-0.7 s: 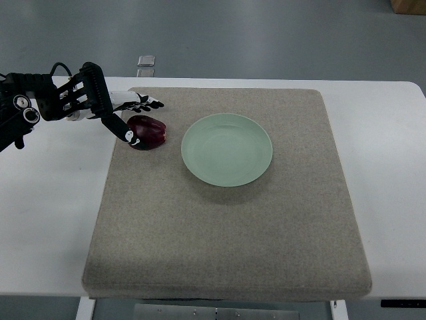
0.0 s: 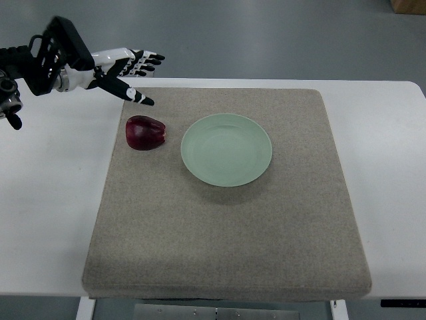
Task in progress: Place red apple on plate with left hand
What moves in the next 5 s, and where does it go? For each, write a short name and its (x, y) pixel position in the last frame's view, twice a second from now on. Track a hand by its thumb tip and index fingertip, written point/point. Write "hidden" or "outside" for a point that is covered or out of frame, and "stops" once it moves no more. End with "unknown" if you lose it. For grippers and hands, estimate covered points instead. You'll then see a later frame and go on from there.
dark red apple: (146, 133) (146, 133) (146, 133) (146, 133) (146, 133) (146, 133) (145, 129) (167, 130) (210, 143) (220, 148) (225, 154)
black and white robot hand: (154, 103)/(165, 58) (128, 45)/(131, 29) (128, 71)/(137, 44) (133, 116)/(154, 69) (141, 144)/(168, 98) (142, 153)/(170, 117) (145, 148)/(167, 123) (170, 149)/(189, 128) (211, 163)/(236, 139) (217, 154)/(251, 111) (213, 85)/(222, 24)

